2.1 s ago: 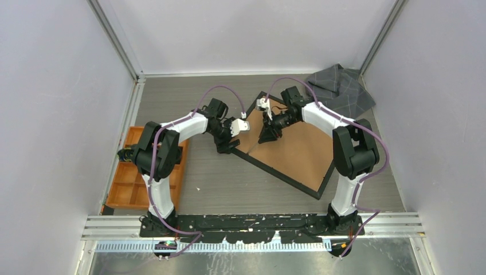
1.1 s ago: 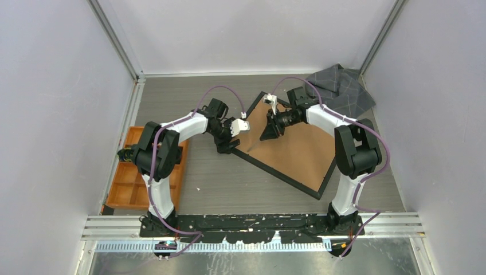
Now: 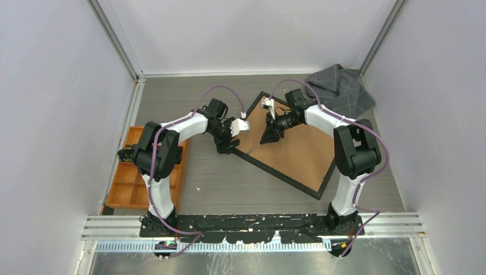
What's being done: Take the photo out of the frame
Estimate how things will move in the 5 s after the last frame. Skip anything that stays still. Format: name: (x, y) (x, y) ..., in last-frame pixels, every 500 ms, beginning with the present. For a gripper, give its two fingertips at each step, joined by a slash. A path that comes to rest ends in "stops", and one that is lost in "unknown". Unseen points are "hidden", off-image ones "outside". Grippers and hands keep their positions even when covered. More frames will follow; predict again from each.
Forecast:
robot's right gripper: (260, 142)/(261, 140) (262, 139)/(262, 137) (265, 138)/(265, 135) (262, 141)/(262, 139) (262, 141)/(263, 139) (265, 142)/(265, 140) (262, 143)/(263, 141) (264, 144)/(264, 142) (262, 146)/(261, 143) (258, 152)/(258, 148) (259, 140)/(260, 138)

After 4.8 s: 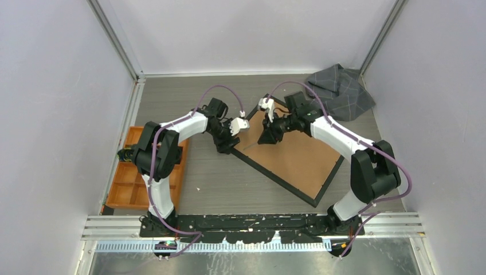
thin screwdriver: (259, 141) (262, 147) (262, 144) (262, 144) (262, 146) (255, 147) (247, 150) (252, 150) (273, 140) (311, 114) (320, 116)
robot's left gripper: (227, 141)/(231, 153) (227, 141)/(231, 153) (227, 141)/(231, 153) (227, 141)/(231, 153) (227, 141)/(231, 153) (226, 141)/(230, 153) (226, 141)/(230, 153) (225, 140)/(229, 152) (225, 134)/(230, 147) (230, 108)/(238, 120) (244, 108)/(252, 117)
robot's right gripper: (258, 142)/(259, 140) (262, 148)/(262, 146) (262, 142)/(264, 141) (263, 146)/(264, 144) (262, 147)/(263, 144) (255, 150)/(255, 146) (241, 155)/(241, 150) (246, 151)/(246, 148) (269, 140)/(271, 138) (306, 111)/(309, 110) (318, 116)/(322, 116)

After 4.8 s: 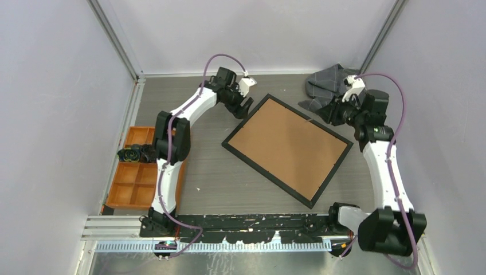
black picture frame with brown backing: (289, 147) (289, 147) (289, 147) (279, 152) (277, 153) (277, 153) (277, 153) (284, 147) stops
thin screwdriver: (320, 115) (320, 119) (321, 123) (321, 122) (331, 120) (344, 119) (354, 120) (360, 125) (333, 125) (301, 136) (313, 130)
robot's left gripper: (239, 107)/(248, 117) (247, 110)/(255, 118) (248, 116)/(249, 117) (220, 127)/(220, 127) (231, 104)/(242, 114) (261, 166)/(252, 187) (274, 172)/(265, 193) (279, 165)/(278, 185) (270, 148)/(270, 170) (242, 140)/(246, 162) (241, 99)/(255, 113)
robot's right gripper: (318, 112)/(321, 111) (320, 120)/(324, 120) (321, 119)/(325, 119) (321, 119)/(324, 118) (327, 117)/(331, 117) (344, 116)/(348, 117) (352, 116)/(357, 117) (361, 121)/(366, 123) (333, 123)/(337, 123) (298, 133)/(300, 132) (304, 129)/(307, 128)

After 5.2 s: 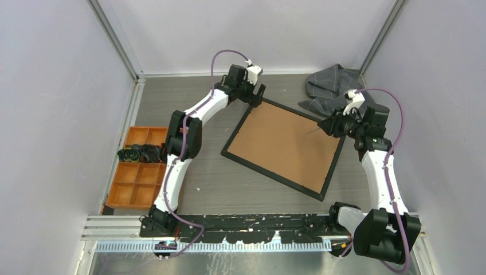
black picture frame with brown backing: (286, 144) (286, 144) (286, 146) (288, 155) stops
thin screwdriver: (320, 127) (328, 125) (328, 125) (326, 124) (314, 120) (285, 121) (269, 121) (261, 121) stops
robot's left gripper: (247, 93)/(262, 102) (252, 86)/(268, 93) (253, 82)/(265, 96) (248, 93)/(256, 109) (243, 91)/(253, 108) (229, 125)/(234, 142) (225, 135)/(225, 155) (229, 132)/(227, 151) (233, 136)/(229, 155) stops
robot's right gripper: (319, 124)/(322, 123) (327, 122)/(331, 122) (328, 122)/(331, 121) (327, 121)/(330, 120) (312, 117)/(315, 117) (282, 120)/(284, 120) (269, 119)/(272, 120) (261, 118)/(263, 119) stops

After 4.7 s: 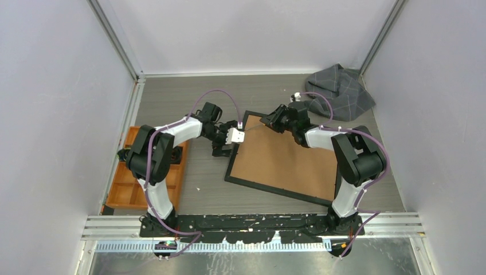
black picture frame with brown backing: (289, 157) (289, 157) (286, 155) (282, 151) stops
thin screwdriver: (263, 123) (263, 123) (258, 124) (253, 126) (250, 126) (247, 127) (243, 129) stops
robot's left gripper: (233, 137)/(230, 156) (235, 138)/(232, 157) (233, 144)/(230, 162) (228, 148)/(229, 165) (227, 148)/(229, 166) (229, 149)/(233, 167) (219, 125)/(230, 134) (222, 132)/(228, 130) stops
robot's right gripper: (261, 121)/(263, 122) (261, 121)/(263, 123) (256, 123)/(258, 125) (248, 125)/(250, 126) (245, 125)/(247, 127) (245, 126)/(247, 127) (241, 128)/(243, 129) (241, 128)/(243, 129) (237, 127)/(240, 128) stops

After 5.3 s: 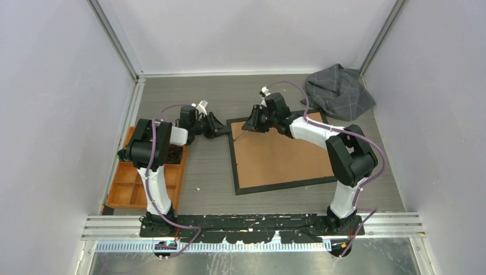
robot's right gripper: (242, 129)/(245, 129) (246, 126)/(248, 126) (248, 123)/(251, 123) (245, 128)/(248, 128) (243, 126)/(245, 126) (250, 124)/(253, 125) (248, 124)/(250, 125) (246, 126)/(249, 126) (238, 128)/(242, 127) (233, 132)/(237, 131) (249, 120)/(252, 119)

